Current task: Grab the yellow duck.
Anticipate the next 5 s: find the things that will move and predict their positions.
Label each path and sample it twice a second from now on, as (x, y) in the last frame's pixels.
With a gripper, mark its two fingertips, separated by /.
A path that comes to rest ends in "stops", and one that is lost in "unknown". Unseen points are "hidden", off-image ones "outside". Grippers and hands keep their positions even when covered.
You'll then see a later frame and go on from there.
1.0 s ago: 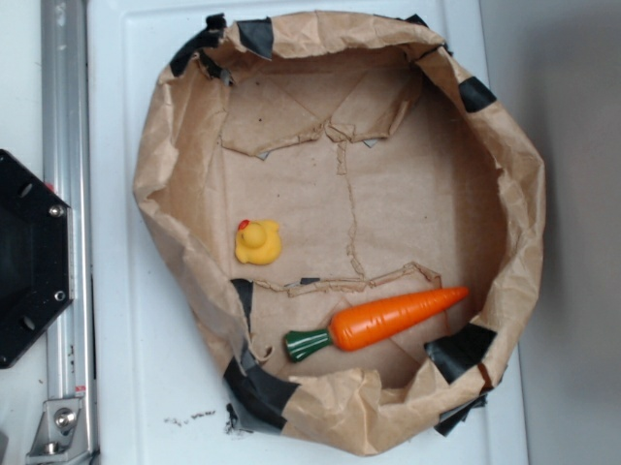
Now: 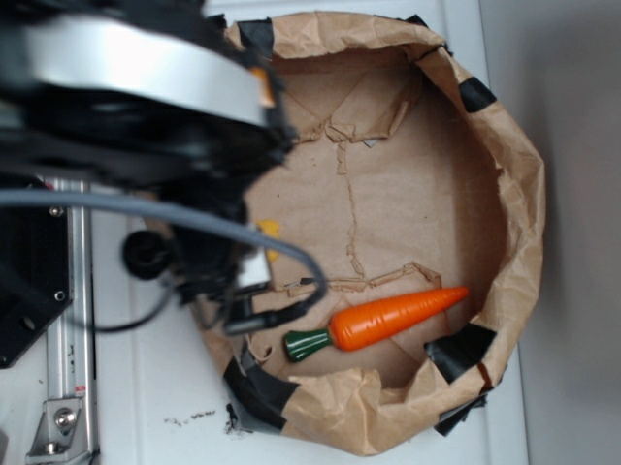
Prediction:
yellow rubber duck: (257, 242) (257, 242) (257, 242) hidden hidden hidden hidden hidden (221, 232) (220, 218) (224, 208)
black robot gripper: (231, 264)/(244, 121) (266, 243)/(282, 125) (269, 238)/(286, 129) (262, 237)/(277, 130) (255, 236)/(268, 130) (248, 246)/(260, 142) (242, 263)/(253, 160) (235, 280)/(247, 178) (229, 281)/(242, 179) (223, 256)/(239, 155) (228, 245)/(245, 145)

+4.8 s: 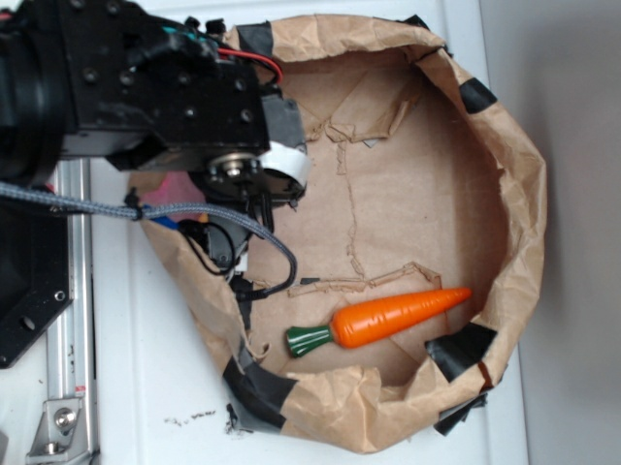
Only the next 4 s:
yellow rubber duck: (220, 213) (229, 199) (239, 190) hidden hidden (243, 188) (242, 184) (246, 178) (250, 173)
black robot gripper: (224, 249)/(242, 149) (234, 239)/(250, 138) (242, 233)/(258, 135) (236, 242)/(252, 146) (231, 244)/(248, 148) (243, 235)/(258, 138) (247, 212)/(257, 155) (251, 196)/(260, 160) (255, 191)/(264, 156)

